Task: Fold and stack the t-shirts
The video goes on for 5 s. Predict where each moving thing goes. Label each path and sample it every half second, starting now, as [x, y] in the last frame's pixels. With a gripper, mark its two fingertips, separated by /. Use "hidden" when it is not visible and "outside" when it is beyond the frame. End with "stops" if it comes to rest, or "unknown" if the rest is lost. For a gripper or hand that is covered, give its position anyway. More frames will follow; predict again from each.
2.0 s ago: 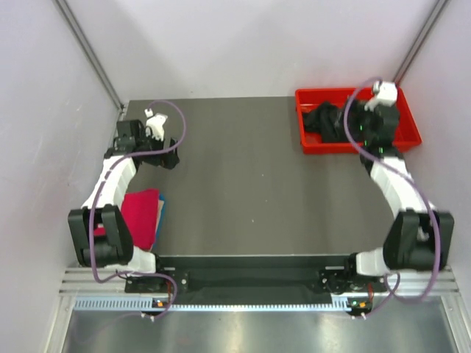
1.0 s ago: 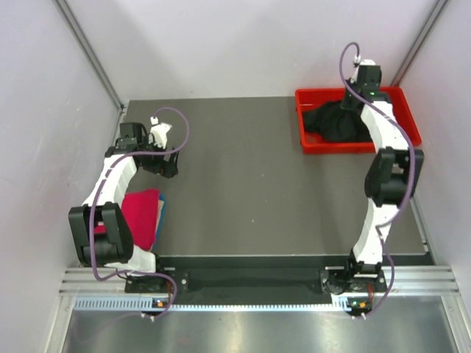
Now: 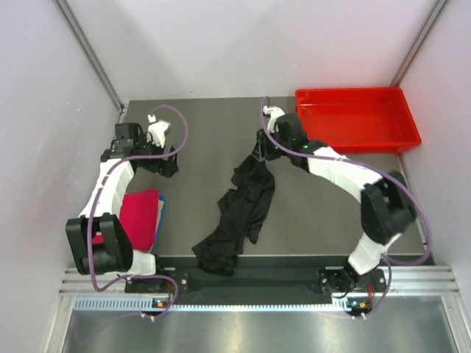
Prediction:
black t-shirt: [238, 216] [238, 216] [238, 216] [236, 202] [232, 181] [233, 176] [232, 173] [226, 152] [220, 155] [220, 107] [223, 145]
robot's left gripper: [159, 161]/[179, 170] [213, 195]/[223, 213] [234, 211]/[234, 211] [232, 219]/[233, 223] [203, 163]/[212, 172] [188, 155]/[202, 163] [204, 158]/[204, 158] [164, 132]/[164, 132] [152, 142]/[152, 142] [149, 83]/[149, 83] [172, 182]/[172, 182]
robot's right gripper: [253, 153]/[260, 151] [274, 168]/[289, 166] [264, 199]/[267, 199] [247, 143]/[247, 143] [261, 138]/[275, 138] [229, 205]/[247, 197] [243, 211]/[244, 210] [282, 144]/[282, 144] [287, 144]/[287, 144] [278, 80]/[278, 80] [278, 169]/[291, 163]

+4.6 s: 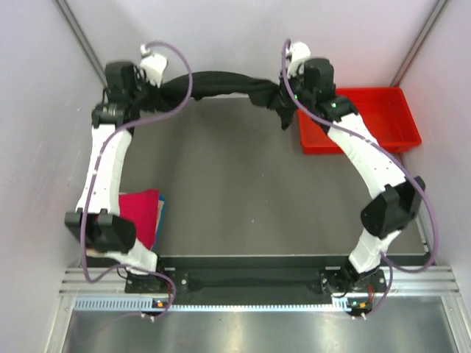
black t-shirt: [221, 88] [223, 156] [222, 157] [221, 158] [222, 160] [227, 162] [231, 162] [235, 161] [253, 154] [243, 163] [226, 115]
robot's left gripper: [152, 95]/[152, 95] [172, 191]/[172, 191] [169, 195]/[170, 195] [164, 200]/[172, 207] [163, 200]/[171, 208] [177, 200]/[186, 211] [172, 194]/[180, 206] [177, 204]/[177, 204] [141, 120]/[141, 120] [136, 101]/[136, 101] [127, 80]/[127, 80]
robot's right gripper: [278, 91]/[279, 90] [279, 184]/[293, 179] [274, 186]/[284, 187] [278, 181]/[282, 181] [294, 184]/[294, 184] [316, 187]/[316, 187] [320, 187]/[321, 187] [325, 182]/[325, 182] [365, 141]/[365, 141] [344, 89]/[345, 89] [316, 30]/[317, 30]

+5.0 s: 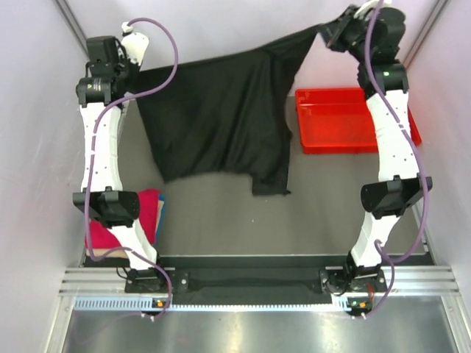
black t-shirt: [224, 112] [244, 76] [237, 144] [235, 166] [233, 162] [233, 159] [233, 158] [233, 158] [233, 158] [238, 166] [245, 184]
robot's left gripper: [126, 78]/[126, 78] [131, 87]/[131, 87] [144, 176]/[144, 176] [147, 209]/[147, 209] [149, 182]/[149, 182] [151, 175]/[151, 175] [148, 163]/[155, 166] [170, 190]/[175, 198] [173, 195]/[174, 195] [180, 202]/[180, 202] [186, 230]/[186, 230]
robot's right gripper: [319, 27]/[320, 27] [342, 31]/[343, 31] [325, 179]/[326, 179] [313, 207]/[313, 207] [293, 159]/[293, 159] [293, 147]/[293, 147] [287, 153]/[304, 151] [292, 184]/[308, 185] [301, 187]/[302, 188] [314, 200]/[314, 200] [324, 220]/[324, 220]

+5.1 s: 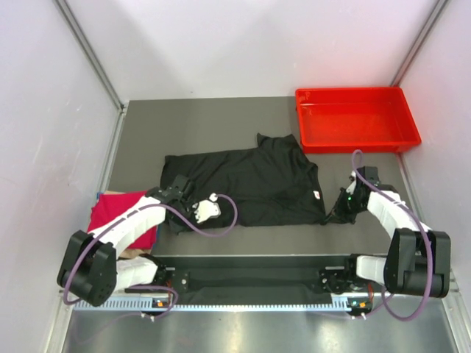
black t-shirt: [247, 186] [253, 197] [255, 199] [255, 199] [255, 199] [255, 199] [255, 199] [256, 199] [259, 199] [261, 199] [252, 202]
robot's left gripper: [185, 231]/[185, 231] [189, 240]/[189, 240] [187, 232]/[189, 251] [172, 198]/[182, 209] [172, 209]/[180, 217] [177, 220]/[177, 220] [174, 206]/[174, 206] [168, 194]/[178, 201] [169, 223]/[176, 230] [183, 235]/[184, 236] [167, 241]/[167, 242]
robot's right gripper: [326, 221]/[327, 221] [337, 230]/[338, 230] [338, 227]/[350, 237] [327, 206]/[329, 207] [318, 210]/[325, 213] [322, 209]/[334, 214] [328, 211]/[333, 214] [327, 209]/[334, 213] [331, 207]/[342, 213] [337, 205]/[348, 213] [337, 204]/[345, 210]

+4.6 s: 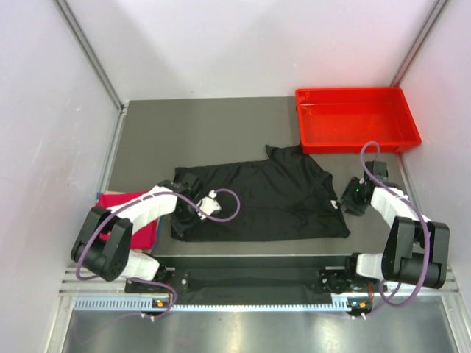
black t-shirt: [261, 199] [250, 203] stops
robot's left gripper: [183, 235]/[183, 235] [164, 238]/[167, 247] [155, 177]/[169, 192] [159, 165]/[172, 173] [161, 170]/[172, 176] [171, 176]/[171, 176] [167, 176]/[167, 176] [166, 185]/[166, 185] [167, 184]/[167, 184] stops
robot's right gripper: [338, 205]/[346, 211] [337, 205]/[346, 211] [314, 135]/[327, 135] [287, 132]/[297, 130] [279, 148]/[290, 145] [283, 151]/[284, 151] [285, 152]/[285, 152] [282, 152]/[292, 151] [282, 152]/[294, 151] [287, 152]/[287, 152] [293, 158]/[293, 158]

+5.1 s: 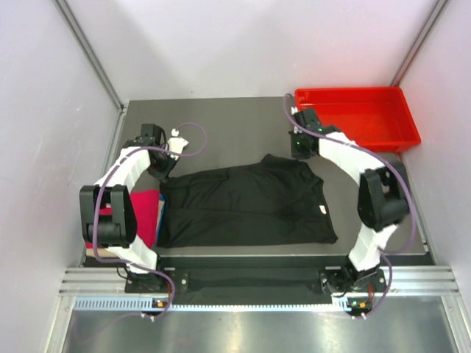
black t-shirt: [250, 205] [248, 211] [247, 214] [247, 215] [247, 215] [247, 215] [247, 213] [243, 209] [239, 201] [241, 193] [240, 191]
robot's left gripper: [166, 181]/[166, 181] [163, 196]/[163, 196] [163, 197]/[163, 197] [161, 197]/[164, 200] [164, 179]/[170, 184] [164, 186]/[176, 197] [171, 196]/[177, 201] [171, 199]/[176, 204] [175, 205]/[181, 211] [192, 218]/[196, 224] [201, 238]/[202, 246]
robot's right gripper: [294, 159]/[295, 159] [305, 193]/[305, 193] [307, 200]/[307, 200] [309, 210]/[310, 210] [313, 206]/[326, 208] [317, 182]/[330, 186] [313, 180]/[314, 180] [289, 165]/[289, 165] [269, 144]/[269, 144] [257, 132]/[258, 132] [242, 127]/[242, 127]

